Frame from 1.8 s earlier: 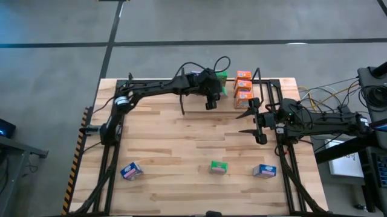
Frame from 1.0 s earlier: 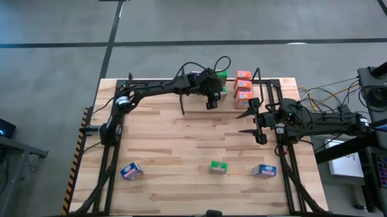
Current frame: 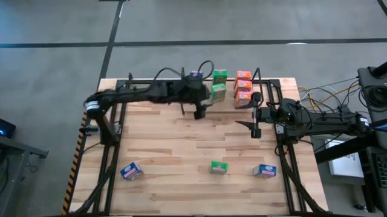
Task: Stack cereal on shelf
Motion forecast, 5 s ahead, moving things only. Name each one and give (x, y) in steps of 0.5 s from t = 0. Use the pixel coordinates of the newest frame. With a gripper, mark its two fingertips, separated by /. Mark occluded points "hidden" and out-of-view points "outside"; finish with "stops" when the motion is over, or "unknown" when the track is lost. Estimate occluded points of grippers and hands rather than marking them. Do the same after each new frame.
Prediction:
robot's left gripper: (211, 94)/(212, 104) (194, 104)/(196, 113) (178, 105)/(180, 115) (171, 104)/(173, 114) stops
robot's right gripper: (235, 121)/(235, 109) (229, 112)/(231, 102) (221, 101)/(224, 92) (218, 97)/(219, 85) (217, 94)/(217, 83) (217, 94)/(217, 85) (219, 91)/(219, 84) (219, 91)/(220, 83) (218, 88)/(220, 78) (209, 102)/(212, 94) (210, 139)/(215, 131)

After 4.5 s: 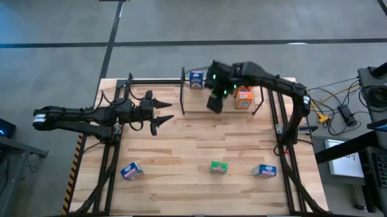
green cereal box: (218, 168) (218, 168) (218, 168) (218, 168) (218, 168) (217, 166) (216, 162) (213, 127) (216, 116) (218, 105) (220, 101)
robot's right gripper: (209, 102)/(212, 94) (210, 139)/(215, 131) (225, 164)/(227, 153) (218, 171)/(220, 159) (222, 172)/(223, 161) (221, 172)/(222, 164) (218, 166)/(219, 158) (216, 129)/(216, 122) (222, 109)/(222, 103) (221, 106)/(220, 100) (222, 103)/(222, 97)

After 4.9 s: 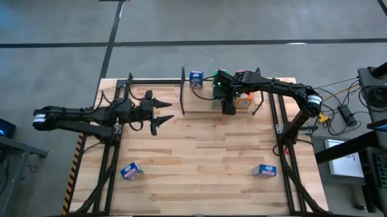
robot's left gripper: (172, 105)/(174, 115) (172, 105)/(174, 115) (172, 105)/(174, 115) (172, 105)/(174, 115) (172, 105)/(174, 115) (172, 106)/(174, 115) (178, 111)/(180, 119) (178, 125)/(181, 132) (157, 148)/(161, 156) (137, 156)/(143, 166) (126, 160)/(131, 170)
robot's right gripper: (222, 103)/(222, 97) (222, 104)/(222, 97) (221, 104)/(221, 96) (222, 103)/(223, 94) (220, 108)/(220, 100) (212, 122)/(211, 120) (214, 118)/(214, 117) (224, 120)/(224, 119) stops

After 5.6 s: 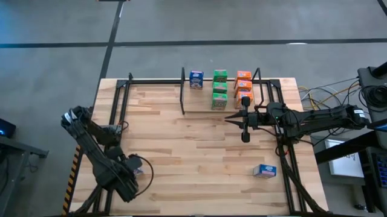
blue cereal box: (131, 172) (132, 172) (132, 172) (148, 166) (164, 159) (181, 138) (195, 102) (197, 98) (196, 94) stops
robot's left gripper: (125, 163)/(129, 171) (126, 164)/(131, 172) (127, 165)/(133, 173) (130, 168)/(134, 174) (146, 164)/(148, 169) (177, 134)/(177, 139) (189, 97)/(189, 102) (195, 96)/(195, 100) (196, 91)/(196, 96) (197, 87)/(197, 94) (197, 79)/(197, 88)

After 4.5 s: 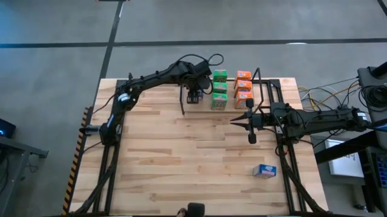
robot's left gripper: (197, 87)/(197, 94) (197, 80)/(197, 88) (200, 85)/(200, 93) (203, 95)/(204, 103) (202, 89)/(204, 97) (195, 92)/(196, 100) (195, 94)/(196, 102) (194, 97)/(195, 106) (185, 96)/(187, 101) (179, 95)/(179, 96) (177, 95)/(177, 95)
robot's right gripper: (230, 123)/(230, 122) (230, 123)/(230, 122) (230, 122)/(230, 121) (230, 123)/(230, 122) (230, 123)/(230, 122) (230, 123)/(230, 122) (230, 123)/(230, 122) (228, 115)/(228, 115) (214, 98)/(214, 98) (203, 85)/(203, 85) (202, 86)/(202, 86)

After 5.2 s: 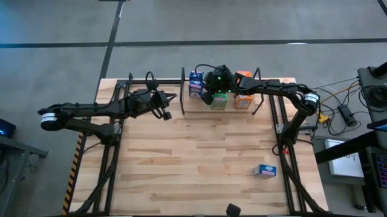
robot's right gripper: (202, 86)/(202, 86) (202, 84)/(202, 84) (201, 85)/(201, 85) (200, 86)/(200, 86) (195, 82)/(195, 82) (190, 82)/(190, 82) (191, 82)/(191, 82) (192, 83)/(192, 83) (193, 82)/(193, 82) (193, 82)/(193, 82) (198, 89)/(198, 89)

